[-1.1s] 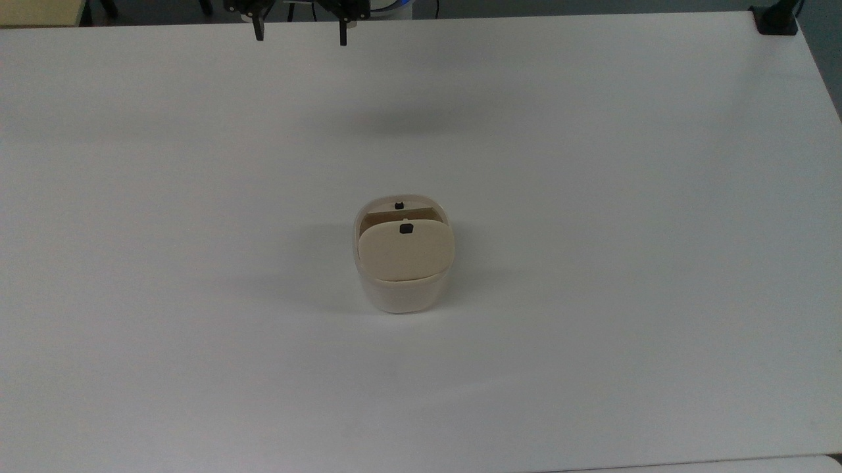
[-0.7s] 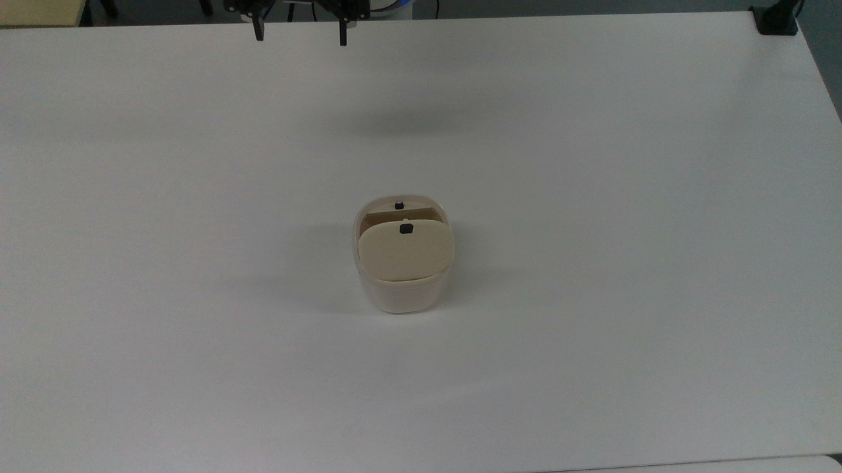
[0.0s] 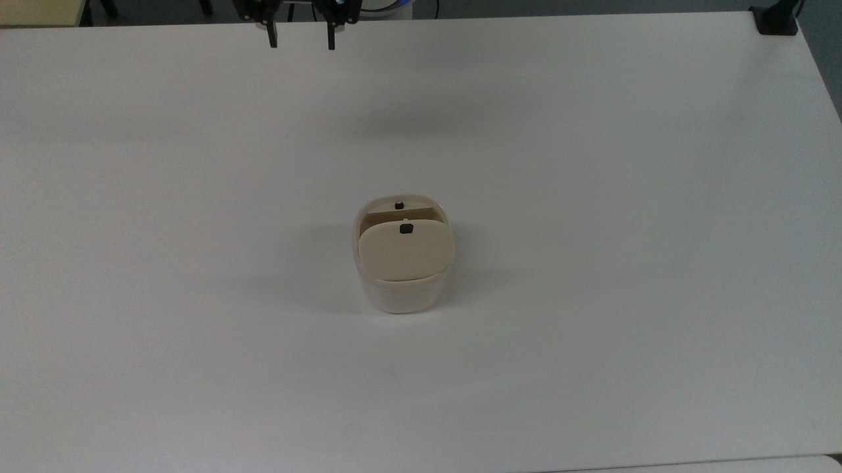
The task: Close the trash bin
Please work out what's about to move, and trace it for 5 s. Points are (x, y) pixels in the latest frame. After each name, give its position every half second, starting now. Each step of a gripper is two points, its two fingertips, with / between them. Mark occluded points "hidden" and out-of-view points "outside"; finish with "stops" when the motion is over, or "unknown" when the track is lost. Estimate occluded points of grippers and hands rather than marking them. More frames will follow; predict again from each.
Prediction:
gripper: (279, 46)/(332, 48) (302, 52)/(310, 52) (306, 90)/(313, 90) (358, 142)/(365, 141) (399, 207)/(400, 207) (414, 229)/(414, 228) (412, 243)/(413, 242) (412, 250)/(413, 250) (397, 227)/(398, 227) stops

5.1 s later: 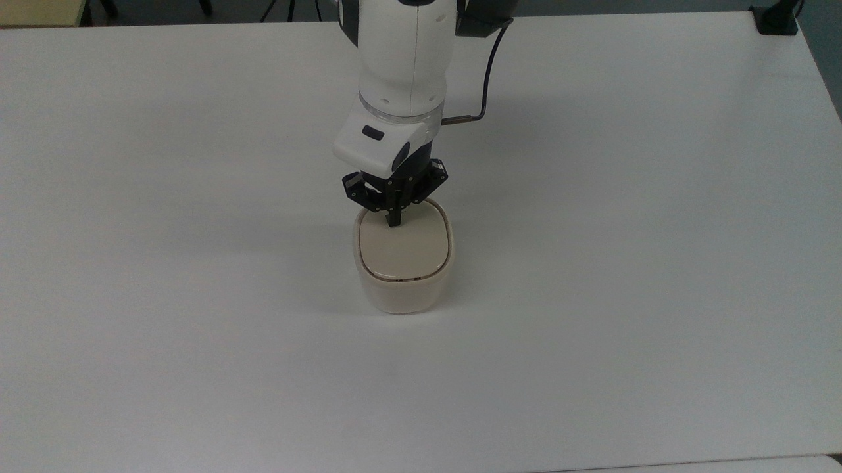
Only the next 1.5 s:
gripper: (394, 226)/(395, 226) (369, 177)/(370, 176) (312, 80)/(325, 80) (281, 58)/(349, 57)

